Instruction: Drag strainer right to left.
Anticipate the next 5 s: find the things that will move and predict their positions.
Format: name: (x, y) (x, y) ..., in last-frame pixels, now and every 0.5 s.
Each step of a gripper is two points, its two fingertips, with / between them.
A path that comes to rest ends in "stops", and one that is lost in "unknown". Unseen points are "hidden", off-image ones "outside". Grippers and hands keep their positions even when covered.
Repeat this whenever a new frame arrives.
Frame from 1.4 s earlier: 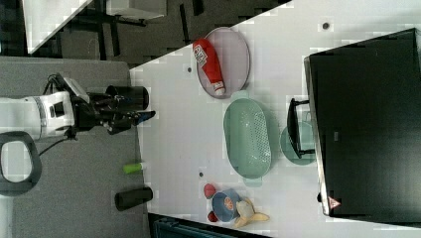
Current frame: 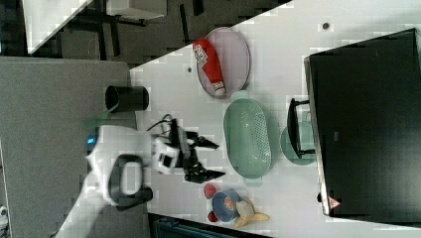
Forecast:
green oval strainer: (247, 138) (247, 138) (247, 138) (246, 137) (233, 137) (218, 138) (203, 138) (195, 140) (188, 142) (179, 145) (171, 149)
black robot gripper: (219, 147)/(226, 174) (234, 136)/(240, 162) (247, 128)/(251, 153) (249, 128)/(253, 153) (237, 129)/(240, 153) (221, 130)/(224, 153) (205, 131)/(208, 153) (196, 133)/(199, 154) (189, 135)/(191, 155) (181, 137)/(182, 158) (169, 137)/(172, 158)

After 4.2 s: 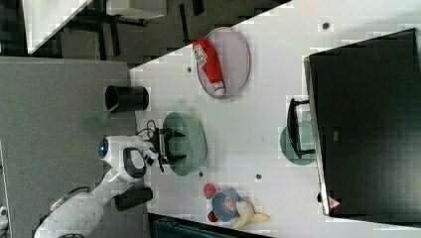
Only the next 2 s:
green oval strainer: (184, 143) (174, 147) (171, 149) stops
black robot gripper: (185, 135)/(187, 156) (177, 139)/(178, 159) (159, 132)/(164, 153) (137, 122)/(148, 143) (122, 114)/(137, 135)

